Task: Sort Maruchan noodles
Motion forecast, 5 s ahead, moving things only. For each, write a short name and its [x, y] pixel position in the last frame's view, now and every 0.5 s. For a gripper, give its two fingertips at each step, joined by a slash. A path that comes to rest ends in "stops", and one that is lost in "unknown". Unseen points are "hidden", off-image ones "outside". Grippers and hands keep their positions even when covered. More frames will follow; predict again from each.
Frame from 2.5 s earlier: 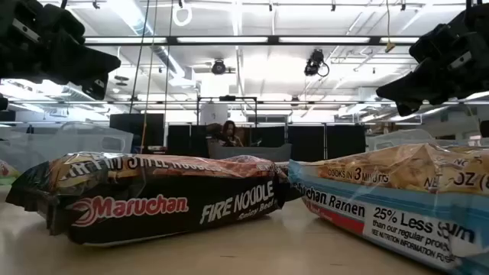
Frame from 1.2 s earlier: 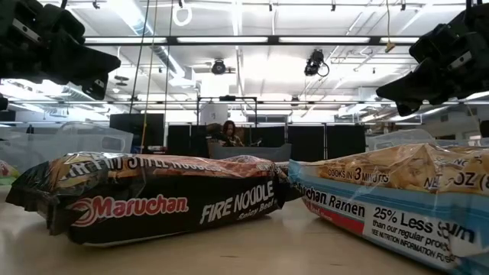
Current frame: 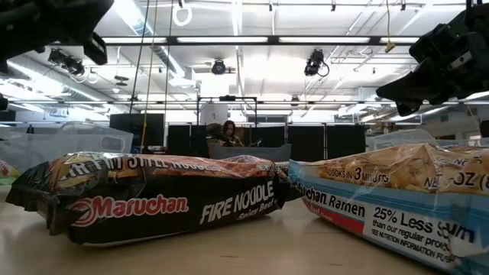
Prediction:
blue Maruchan ramen packet: hidden hidden hidden hidden hidden hidden [246, 109] [244, 111] [233, 133] [222, 149] [213, 151]
grey plastic bin: [250, 159] [250, 159] [250, 159] [250, 159] [250, 159] [250, 159] [250, 159] [250, 159] [248, 159] [244, 159] [237, 159]
robot's left gripper: outside [175, 32]/[175, 31] [213, 86]/[213, 85] [217, 117]/[213, 123] [201, 163]/[197, 179] [204, 176]/[204, 182] [239, 97]/[239, 97] [228, 83]/[228, 83] [229, 123]/[229, 123] [207, 133]/[208, 133] [194, 138]/[195, 138]
robot's right gripper: [377, 93]/[376, 95] [374, 77]/[372, 78] [368, 53]/[367, 54] [336, 37]/[333, 41] [318, 31]/[312, 36] [321, 9]/[313, 17] outside outside outside [335, 14]/[328, 26] [298, 71]/[297, 76]

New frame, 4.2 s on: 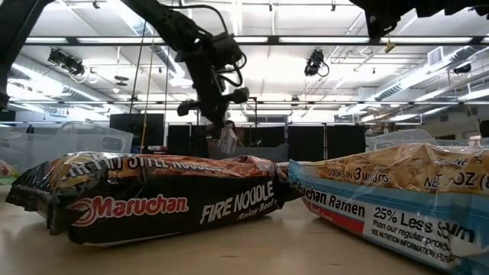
blue Maruchan ramen packet: [227, 147] [218, 150] [209, 152] stops
grey plastic bin: [248, 159] [241, 159] [234, 159] stops
robot's left gripper: [224, 130]/[224, 130] [202, 134]/[202, 134] [191, 139]/[196, 139] [194, 132]/[205, 132] [145, 108]/[155, 111] [122, 155]/[134, 160] [120, 164]/[133, 169] [126, 159]/[136, 166] [119, 168]/[125, 174] [139, 138]/[139, 139] [190, 64]/[191, 64]
robot's right gripper: outside/[348, 0] [317, 40]/[313, 48] [295, 84]/[294, 89] [293, 86]/[292, 90] [294, 87]/[293, 92] [295, 85]/[294, 90] [296, 87]/[295, 92] [295, 89]/[294, 93] [295, 89]/[294, 93] [294, 87]/[293, 91] [300, 76]/[297, 83]

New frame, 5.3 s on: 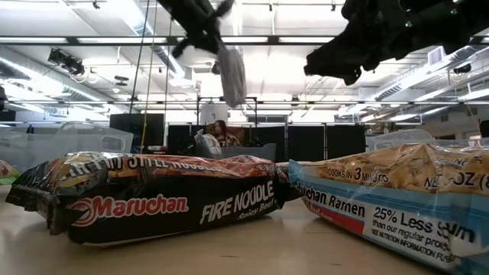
blue Maruchan ramen packet: [232, 76] [240, 131] [237, 136] [245, 140] [257, 143] [263, 146] [266, 147] stops
robot's left gripper: [228, 62]/[228, 62] [239, 116]/[240, 116] [236, 119]/[237, 119] [248, 123]/[248, 123] [257, 123]/[258, 123] [264, 133]/[265, 132] [261, 134]/[271, 128] [268, 128]/[278, 120] [270, 124]/[280, 116] [257, 92]/[267, 85] [224, 65]/[230, 56]
robot's right gripper: [307, 62]/[304, 71] [311, 77]/[309, 86] [296, 84]/[298, 90] [290, 91]/[294, 96] [292, 94]/[295, 99] [294, 100]/[298, 103] [307, 105]/[312, 107] [314, 108]/[319, 109] [320, 110]/[326, 111] [361, 135]/[371, 133] [388, 160]/[401, 157]

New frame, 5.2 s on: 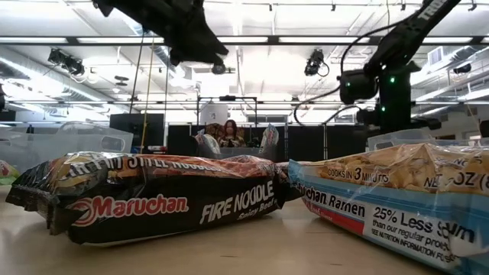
blue Maruchan ramen packet: hidden hidden hidden hidden hidden hidden hidden hidden hidden [267, 72] [238, 128]
robot's left gripper: [223, 59]/[227, 50] [218, 38]/[222, 29] [217, 38]/[222, 31] [215, 32]/[220, 23] [209, 23]/[212, 13] [203, 20]/[206, 10] [200, 27]/[202, 18] [200, 27]/[202, 19] [190, 6]/outside [157, 33]/[156, 24] [153, 32]/[152, 21]
robot's right gripper: [389, 168]/[403, 165] [400, 173]/[401, 172] [350, 116]/[350, 116] [330, 118]/[331, 118] [336, 143]/[338, 142] [349, 159]/[362, 150] [369, 170]/[381, 158] [377, 169]/[383, 162] [357, 123]/[357, 123] [271, 53]/[271, 53] [238, 108]/[238, 108]

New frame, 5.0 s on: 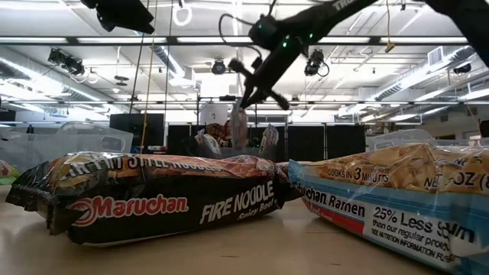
blue Maruchan ramen packet: [267, 147] [264, 147] [247, 150] [254, 150] [268, 148] [262, 150] [251, 153] [246, 154] stops
blue Maruchan ramen packet: [238, 128] [226, 137] [225, 140] [239, 141] [257, 143] [249, 146] [234, 151] [228, 153] stops
blue Maruchan ramen packet: [401, 203] [401, 203] [401, 203] [401, 203] [401, 203] [401, 203] [401, 203] [401, 203] [401, 203] [401, 203] [398, 169]
robot's left gripper: [153, 32]/[152, 21] [154, 31]/[153, 20] [155, 30]/[154, 19] [151, 25]/[148, 12] [153, 28]/[152, 16] [171, 63]/[176, 57] [191, 73]/[196, 68] [188, 55]/[190, 46] [152, 7]/outside outside outside
robot's right gripper: [238, 108]/[238, 108] [225, 130]/[225, 131] [225, 117]/[225, 117] [243, 125]/[243, 125] [264, 127]/[264, 127] [267, 128]/[273, 130] [268, 92]/[274, 94] [293, 39]/[293, 42] outside/[446, 40] outside outside

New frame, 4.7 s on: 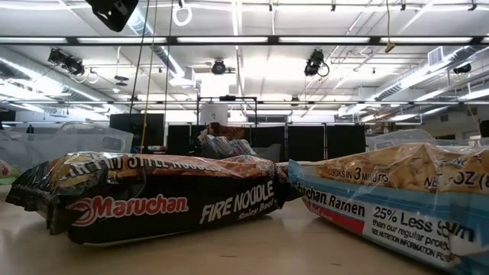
blue Maruchan ramen packet: [246, 154] [246, 154] [246, 154] [246, 154] [246, 154] [246, 154] [246, 154] [246, 154] [248, 154] [257, 151] [250, 153]
blue Maruchan ramen packet: [228, 153] [228, 153] [228, 153] [228, 153] [228, 153] [228, 153] [228, 153] [228, 153] [230, 152] [240, 148] [235, 150]
blue Maruchan ramen packet: [401, 203] [396, 146] [329, 97] [264, 86] [264, 126] [261, 124] [262, 134] [267, 140] [271, 142] [280, 143] [280, 144]
black Maruchan Fire Noodle packet: [156, 197] [156, 197] [148, 197] [140, 196] stops
robot's left gripper: outside outside [156, 26]/[146, 12] [173, 63]/[175, 59] [200, 86]/[206, 81] [217, 105]/[226, 100] [218, 116]/[229, 111] [222, 136]/[233, 134] [221, 146]/[231, 144] [239, 133]/[239, 133] [245, 127]/[251, 124]
robot's right gripper: outside outside [283, 16]/[283, 16] [260, 69]/[260, 69] [259, 110]/[259, 110] [259, 103]/[259, 103] [264, 116]/[264, 116] [265, 116]/[270, 117] [264, 62]/[271, 66] [298, 27]/[303, 31] [306, 33]/[310, 37]

